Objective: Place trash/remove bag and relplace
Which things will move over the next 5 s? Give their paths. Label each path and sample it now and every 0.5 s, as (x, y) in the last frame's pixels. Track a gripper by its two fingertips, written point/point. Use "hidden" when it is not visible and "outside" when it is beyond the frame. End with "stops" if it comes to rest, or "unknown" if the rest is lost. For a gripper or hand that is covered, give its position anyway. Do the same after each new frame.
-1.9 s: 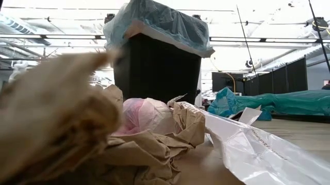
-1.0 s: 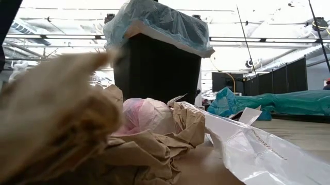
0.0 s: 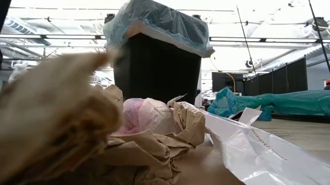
large crumpled brown paper: (90, 128) (90, 128) (90, 128) (90, 128) (90, 128) (90, 128) (85, 126) (81, 72) hidden hidden (168, 4)
robot's left gripper: outside outside outside (129, 9)/outside (110, 40)/(133, 11) (97, 64)/(120, 40) (84, 114)/(104, 108) (76, 87)/(77, 86) outside outside outside
robot's right gripper: outside outside outside outside outside outside outside outside outside (326, 13)/(329, 29) (277, 27)/(288, 40)

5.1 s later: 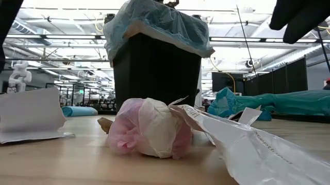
folded white paper sheet: (31, 116) (31, 116) (31, 116) (31, 116) (31, 116) (31, 116) (30, 115) (30, 109) hidden hidden (158, 2)
robot's left gripper: (159, 3)/(160, 1) (156, 10)/(159, 6) outside outside (71, 62)/(77, 56) (40, 96)/(44, 93) (40, 108)/(42, 107) (30, 100)/(30, 99) outside outside (152, 16)/(153, 14)
robot's right gripper: (273, 29)/(285, 41) (265, 31)/(278, 43) (267, 32)/(277, 43) (270, 33)/(276, 42) (304, 23)/(303, 36) (323, 18)/(320, 35) (307, 21)/(309, 37) (301, 23)/(306, 38) (282, 27)/(289, 41) (278, 28)/(287, 41) (258, 31)/(271, 43)

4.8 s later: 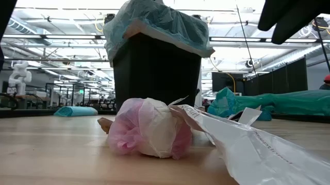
blue and pink plastic wad: hidden hidden hidden hidden hidden hidden (147, 95) (230, 91) (270, 121) stops
glossy white printed wrapper: (255, 149) (255, 149) (255, 149) (255, 149) (255, 149) (255, 149) (260, 148) (270, 147) stops
twisted brown paper strip: (145, 127) (145, 127) (145, 127) (145, 127) (145, 127) (144, 127) (142, 127) (138, 127) (136, 126) stops
robot's left gripper: (153, 9)/(153, 8) (152, 16)/(153, 12) outside (169, 4)/outside (178, 75)/(180, 68) (147, 119)/(145, 119) (141, 113)/(141, 113) outside outside (140, 22)/(140, 20) (140, 31)/(142, 25)
robot's right gripper: (263, 30)/(275, 41) (256, 32)/(269, 43) (274, 24)/(286, 38) outside outside outside outside outside outside (303, 11)/(315, 29) (282, 17)/(296, 32)

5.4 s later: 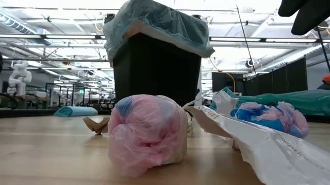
taped pink plastic ball: (147, 134) (147, 134) (147, 134) (147, 134) (146, 133) (122, 126) (98, 122) (97, 122) (101, 115) (108, 103) hidden
glossy white printed wrapper: (269, 147) (269, 147) (269, 147) (269, 147) (270, 148) (271, 154) (268, 156) stops
robot's left gripper: outside outside outside outside outside outside outside outside outside outside (39, 27)/outside
robot's right gripper: (283, 16)/(295, 32) (269, 12)/(279, 29) (227, 12)/(237, 31) outside/(199, 10) (185, 23)/(172, 50) (173, 155)/(158, 150) (131, 50)/(131, 50) (113, 28)/(126, 53) (67, 62)/(107, 101) (101, 112)/(107, 116) outside

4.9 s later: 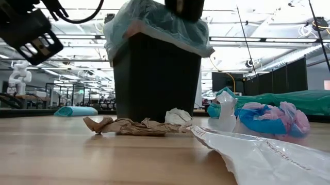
blue and pink plastic wad: (272, 121) (272, 121) (272, 121) (272, 121) (272, 121) (270, 121) (260, 122) (253, 122) hidden hidden hidden
glossy white printed wrapper: (267, 157) (267, 157) (267, 157) (267, 157) (267, 157) (266, 157) (261, 157) (256, 158) stops
clear plastic and card packaging: (230, 118) (230, 118) (230, 118) (230, 118) (230, 118) (228, 118) (220, 118) (211, 118) (199, 123) stops
robot's left gripper: (31, 24)/outside (64, 36)/(39, 9) (85, 45)/(69, 24) stops
robot's right gripper: outside outside (156, 22)/(161, 27) (165, 13)/(175, 26) outside (292, 4)/(292, 35) (280, 83)/(279, 101) (261, 123)/(261, 124) outside outside (154, 10)/(164, 22)

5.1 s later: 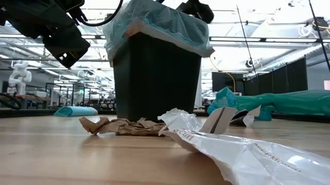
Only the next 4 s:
black and white cardboard scrap: (243, 117) (243, 117) (243, 117) (243, 117) (242, 117) (246, 115) hidden hidden (160, 3)
robot's right gripper: (154, 10)/(165, 23) (201, 5)/(212, 15) (281, 32)/(293, 38) (268, 91)/(272, 94) (242, 101)/(244, 104) (244, 120)/(245, 121) (265, 96)/(265, 96) outside (152, 0)/(152, 1)

